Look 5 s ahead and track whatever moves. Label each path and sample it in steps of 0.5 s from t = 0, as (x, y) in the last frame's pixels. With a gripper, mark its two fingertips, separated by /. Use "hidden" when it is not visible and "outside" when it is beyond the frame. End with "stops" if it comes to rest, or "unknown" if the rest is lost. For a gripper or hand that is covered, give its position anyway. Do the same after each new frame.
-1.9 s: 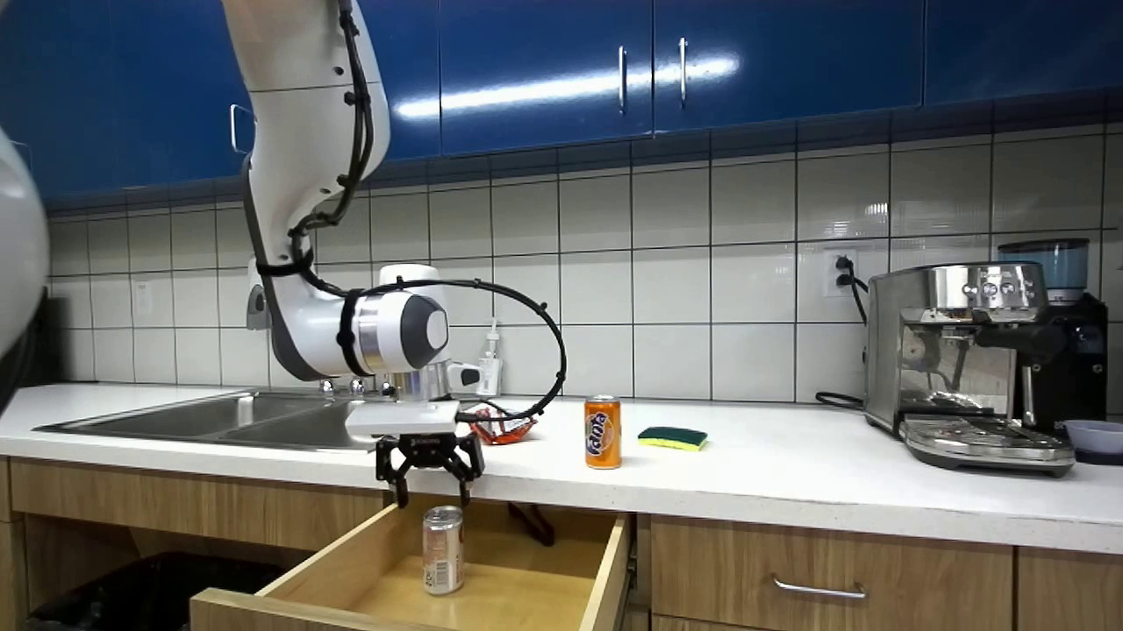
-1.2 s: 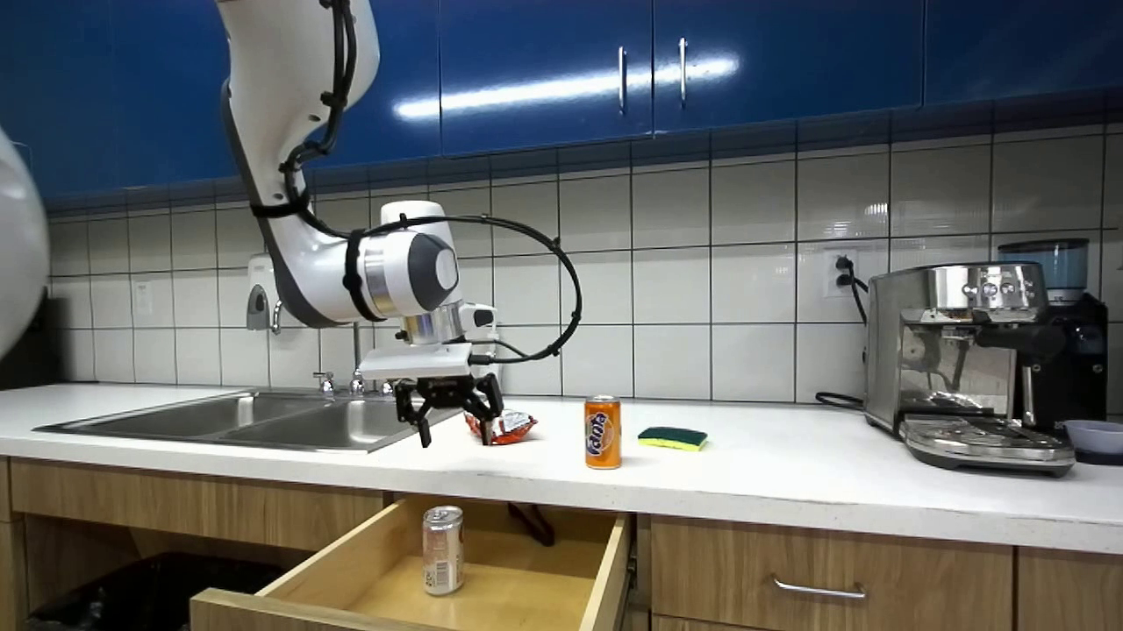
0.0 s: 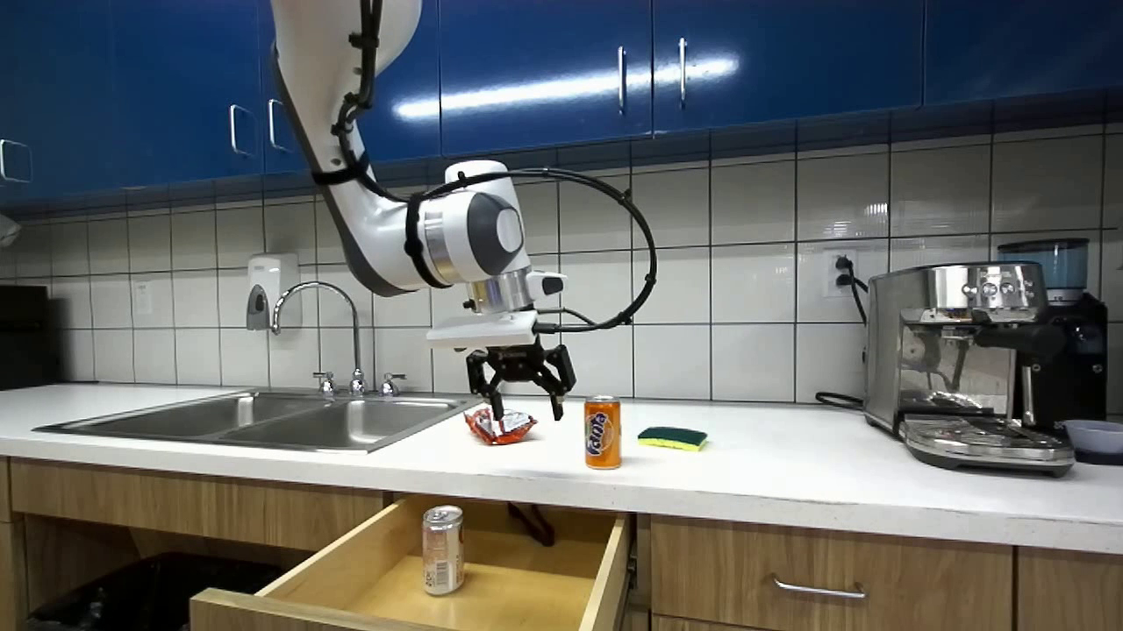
orange Fanta can: (602, 433) (602, 433) (602, 433) (602, 433) (602, 433) (602, 433) (602, 433) (601, 433) (597, 433) (592, 433) (576, 432)
gripper: (557, 417)/(501, 420) (586, 408)/(530, 410) (608, 403)/(552, 403) (626, 396)/(570, 396) (636, 396)/(580, 397) (634, 394)/(579, 396) (632, 410)/(578, 411) (623, 422)/(569, 422) (617, 427)/(579, 428) (616, 428)/(580, 428) (606, 425)/(570, 426)

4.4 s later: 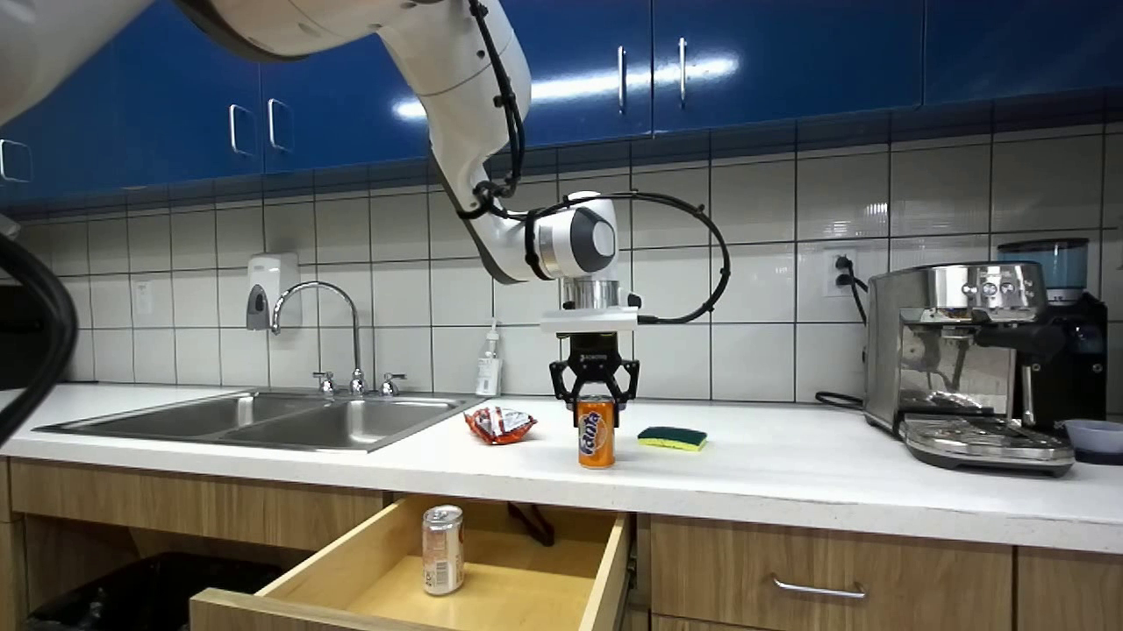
orange Fanta can: (595, 433) (579, 432) (564, 432) (547, 431) (523, 431) (499, 438) (491, 457) (491, 484) (492, 509) (493, 539) (493, 569)
gripper: (616, 428)/(580, 428) (609, 426)/(573, 426) (592, 425)/(556, 426) (567, 425)/(531, 426) (543, 417)/(506, 418) (523, 427)/(483, 427) (508, 455)/(466, 453) (516, 477)/(473, 476) (518, 501)/(474, 500) (518, 533)/(474, 532) (519, 560)/(476, 558)

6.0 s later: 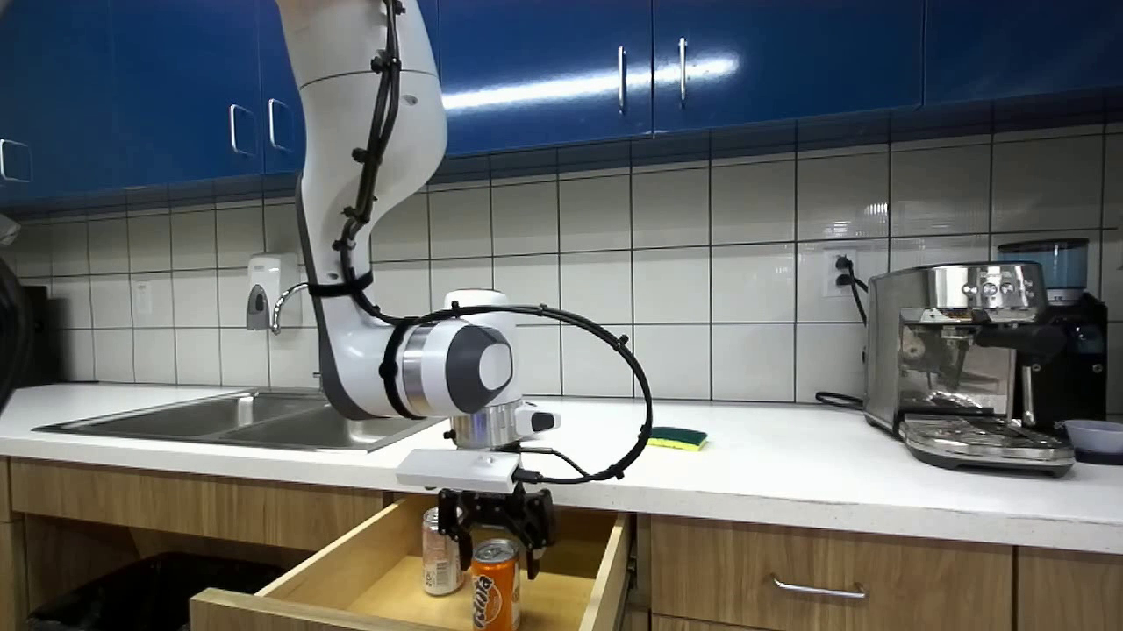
gripper: (531, 574)/(468, 569) (531, 556)/(468, 552) (518, 542)/(448, 546) (498, 547)/(424, 551) (462, 563)/(386, 560) (442, 575)/(365, 567) (415, 609)/(329, 598) outside/(308, 623) outside outside outside

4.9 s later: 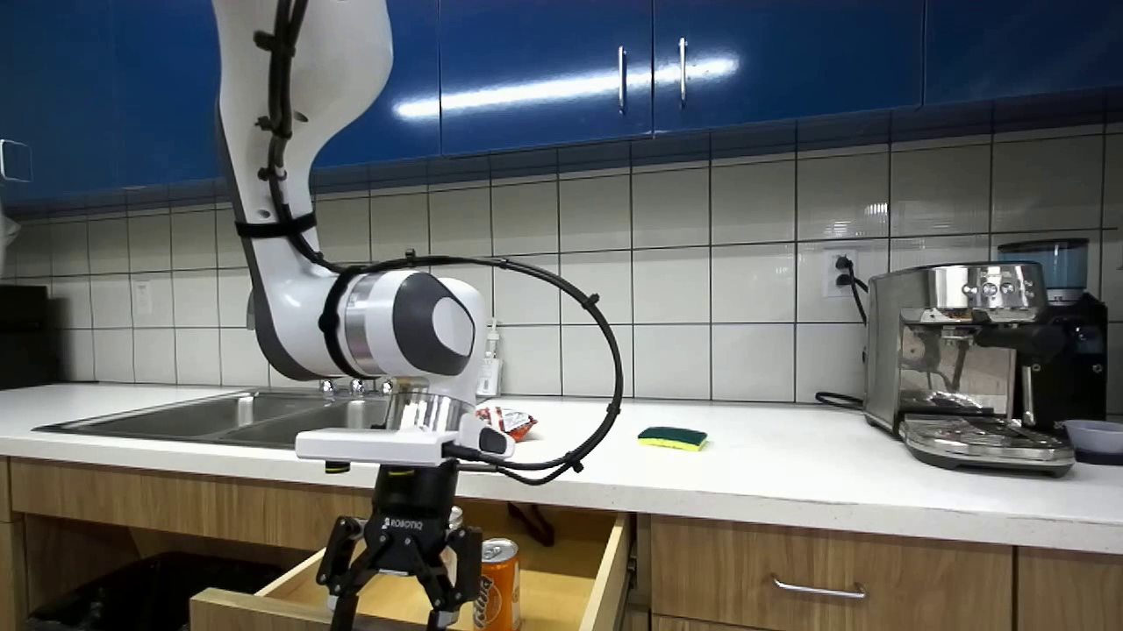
orange Fanta can: (495, 591) (504, 581) (511, 570) (517, 558) (523, 551) (528, 544) (532, 538) (535, 535) hidden hidden hidden
wooden drawer: (446, 585) (451, 582) (456, 578) (463, 575) (469, 572) (475, 570) (481, 568) (486, 566) (492, 565) (499, 561) (504, 559)
silver soda can: (442, 550) (451, 543) (458, 536) (465, 530) (470, 525) (477, 520) hidden hidden hidden hidden hidden
gripper: outside outside outside/(374, 623) (472, 615)/(393, 608) (487, 613)/(411, 605) (509, 602)/(437, 595) (519, 590)/(449, 584) (526, 581)/(458, 576) (532, 570)/(467, 566) (543, 554)/(482, 552) (547, 551)/(487, 549)

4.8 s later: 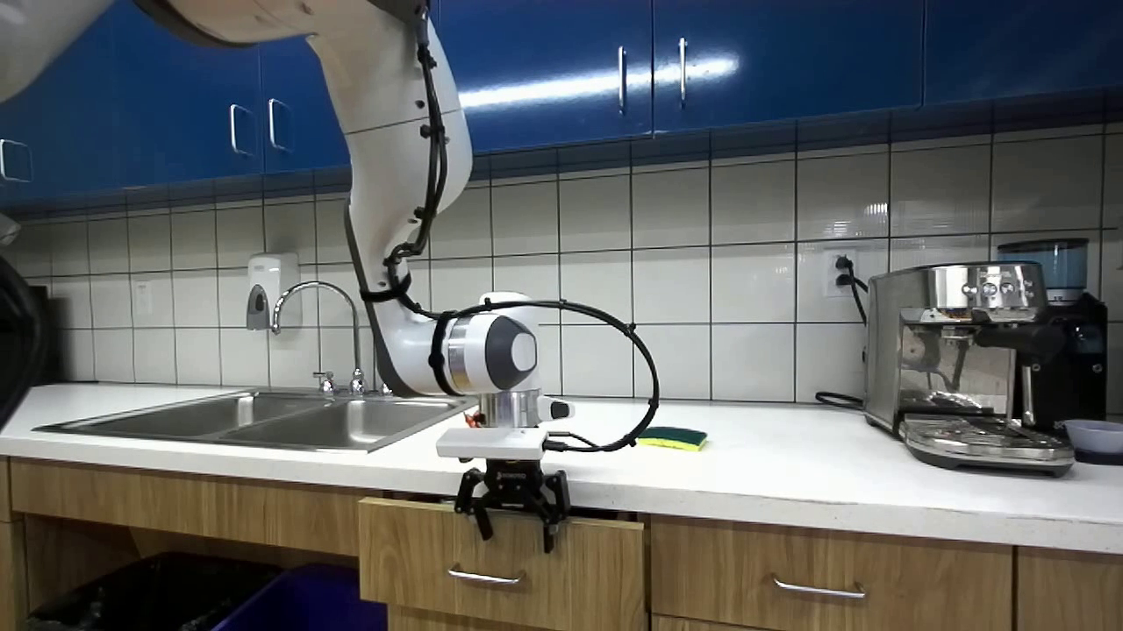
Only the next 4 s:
gripper: (547, 550)/(487, 548) (547, 551)/(487, 549) (546, 551)/(486, 549) (534, 543)/(475, 542) (520, 512)/(461, 513) (513, 478)/(453, 479) (499, 458)/(437, 456) (495, 446)/(433, 443) (494, 445)/(432, 441)

